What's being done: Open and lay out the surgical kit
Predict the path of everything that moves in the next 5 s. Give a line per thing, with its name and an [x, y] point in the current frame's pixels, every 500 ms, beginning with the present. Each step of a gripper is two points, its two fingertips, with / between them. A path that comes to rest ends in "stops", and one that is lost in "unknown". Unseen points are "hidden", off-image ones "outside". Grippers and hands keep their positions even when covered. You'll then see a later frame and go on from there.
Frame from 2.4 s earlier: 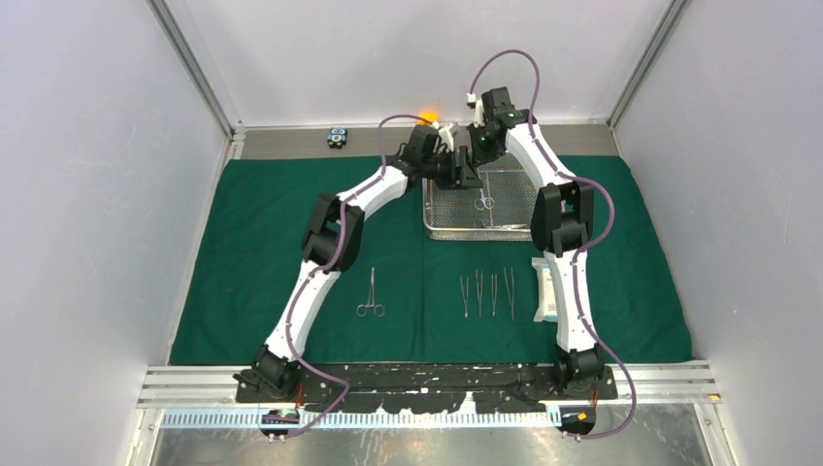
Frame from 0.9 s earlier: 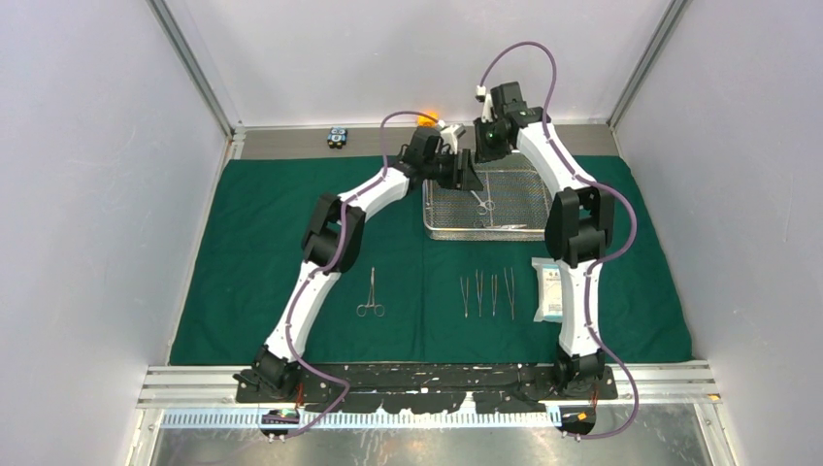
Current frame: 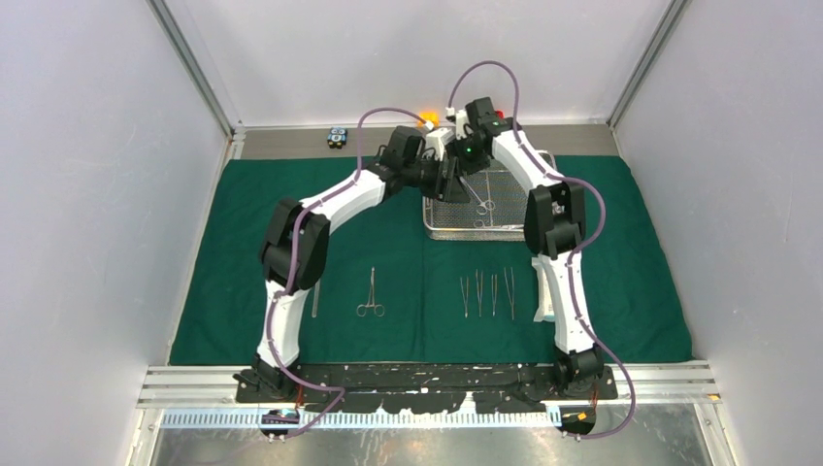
long steel scissors: [476, 194] [476, 194] [479, 193] [484, 193] [484, 196] [485, 199] [482, 195] [480, 194] [480, 190] [479, 168] [462, 184]
robot's left gripper: [457, 196]/[470, 199] [453, 196]/[466, 200] [455, 196]/[467, 199] [457, 195]/[470, 197] [463, 191]/[476, 192] [467, 194]/[479, 192] [471, 196]/[483, 194] [482, 190]/[490, 189] [486, 189]/[487, 188] [486, 175]/[487, 175] [473, 171]/[474, 171]
robot's right gripper: [454, 178]/[468, 173] [458, 182]/[468, 177] [468, 176]/[473, 174] [470, 176]/[474, 174] [474, 175]/[474, 174] [478, 176]/[478, 176] [478, 167]/[478, 167] [477, 168]/[477, 168] [477, 167]/[478, 167] [479, 139]/[499, 137] [483, 131]/[502, 127]

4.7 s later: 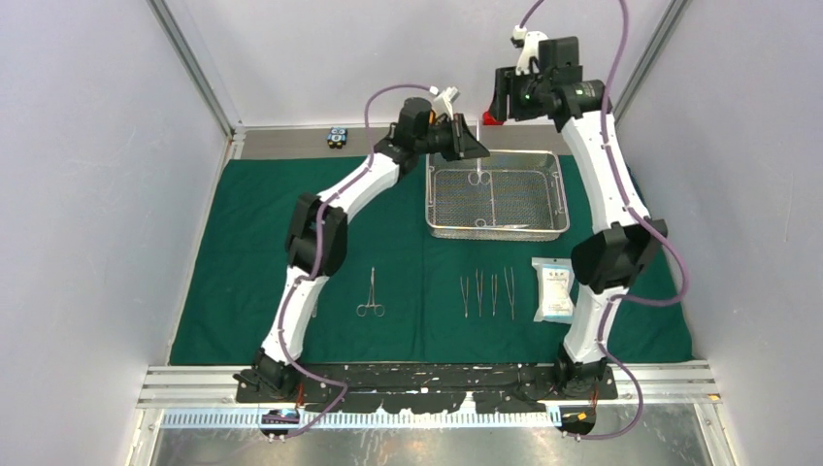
long steel scissors: [478, 157] [442, 221] [423, 253] [418, 257] [419, 256] [422, 254] [419, 262] [412, 279] [416, 284] stops
robot's left gripper: [487, 153]/[488, 153] [451, 219]/[452, 219] [430, 260]/[431, 260] [427, 253]/[428, 253] [428, 252]/[429, 252] [413, 248]/[422, 249] [367, 217]/[380, 219] [361, 209]/[374, 211] stops
robot's right gripper: [490, 114]/[511, 111] [467, 169]/[482, 165] [430, 217]/[439, 214] [420, 230]/[426, 228] [417, 232]/[417, 232] [420, 230]/[420, 230] [412, 243]/[412, 243] [406, 261]/[406, 261] [413, 266]/[414, 266] stops

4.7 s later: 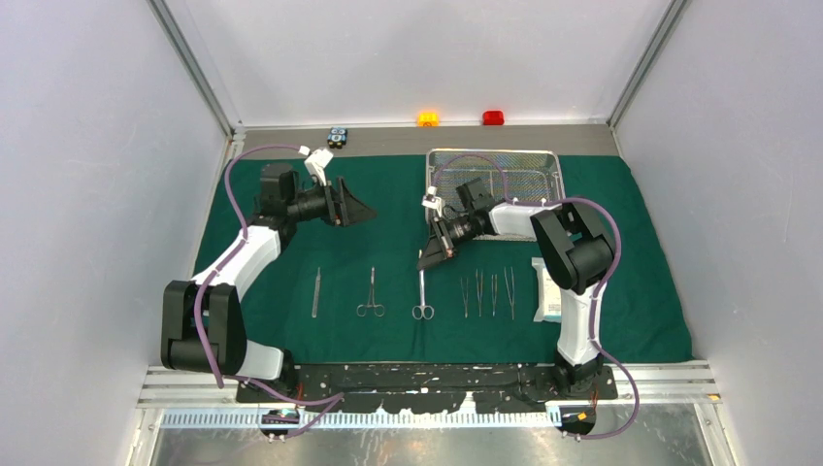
robot's left gripper: [361, 209]/[374, 211] [362, 209]/[374, 211] [362, 207]/[375, 210] [362, 208]/[375, 210] [362, 208]/[375, 210] [363, 207]/[375, 210] [354, 197]/[373, 203] [343, 175]/[368, 185] [347, 180]/[370, 188] stops
robot's right gripper: [419, 267]/[419, 267] [417, 263]/[417, 263] [420, 263]/[421, 263] [420, 264]/[422, 263] [423, 270]/[427, 269] [424, 271]/[429, 269] [432, 254]/[440, 248] [464, 187]/[479, 181] [489, 202]/[503, 194] [492, 222]/[500, 212] [494, 230]/[501, 218]

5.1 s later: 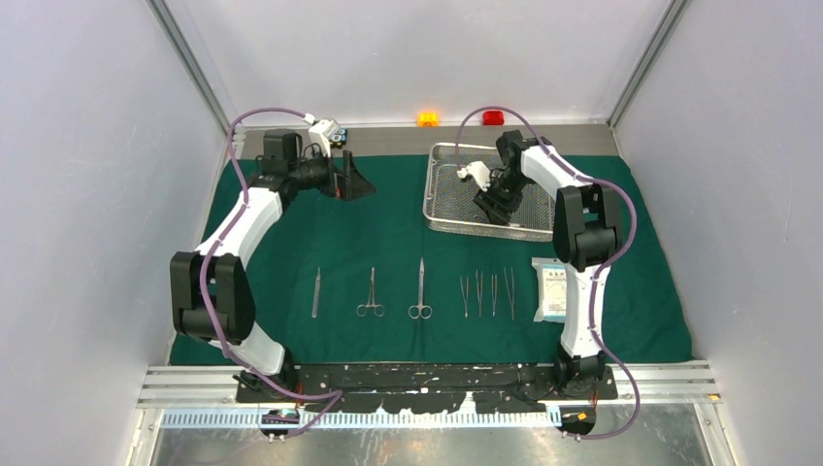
shorter steel scissors: [499, 223] [496, 219] [496, 209] [496, 204] stops
robot's right gripper: [495, 230]/[501, 218] [499, 220]/[499, 218] [495, 214]/[495, 213] [491, 201]/[497, 197] [491, 198]/[498, 194] [495, 197]/[500, 194] [488, 190]/[493, 188] [486, 186]/[493, 183] [486, 185]/[493, 182] [491, 184]/[492, 184] [486, 182]/[486, 182]

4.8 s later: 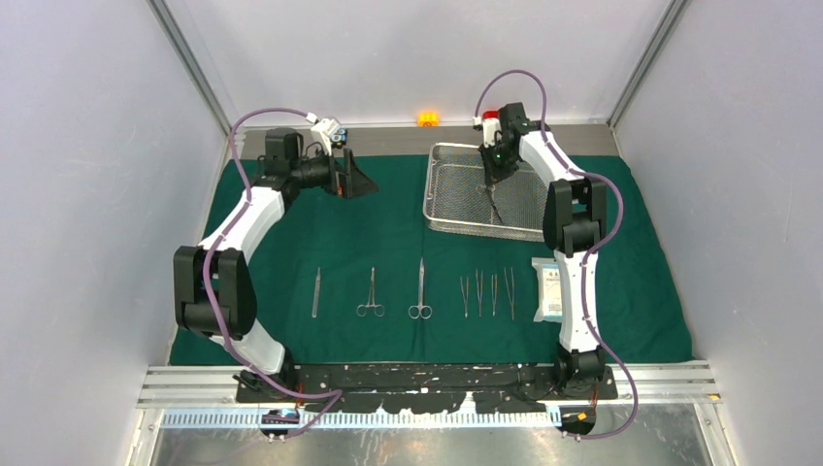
robot's right gripper: [487, 185]/[488, 185] [486, 192]/[491, 190] [491, 209]/[497, 206] [494, 207]/[496, 206] [493, 195]/[493, 194] [488, 188]/[494, 184] [485, 188]/[492, 184] [487, 187]/[488, 186] [484, 185]/[484, 185] [488, 196]/[493, 193] [493, 212]/[500, 208]

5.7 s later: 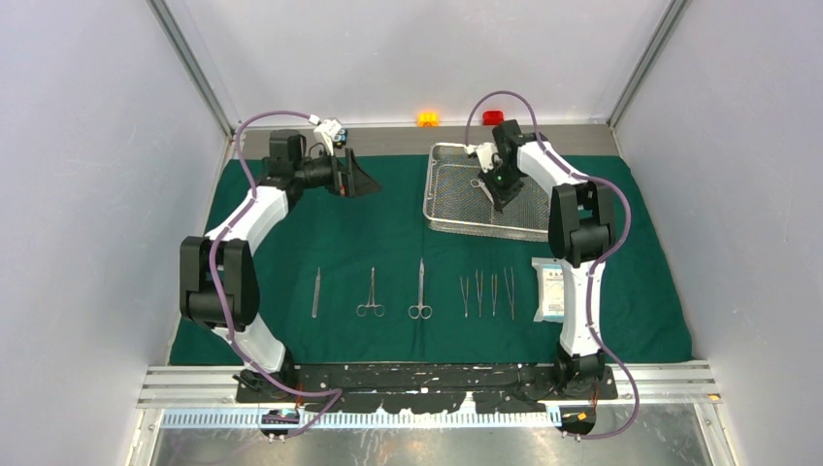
robot's left gripper: [363, 181]/[380, 185] [364, 182]/[381, 186] [364, 182]/[381, 186] [364, 183]/[381, 188] [370, 177]/[388, 186] [424, 166]/[438, 184] [431, 163]/[445, 180] [452, 171]/[461, 197] [461, 180]/[468, 208] [468, 179]/[474, 209] [471, 186]/[474, 205]

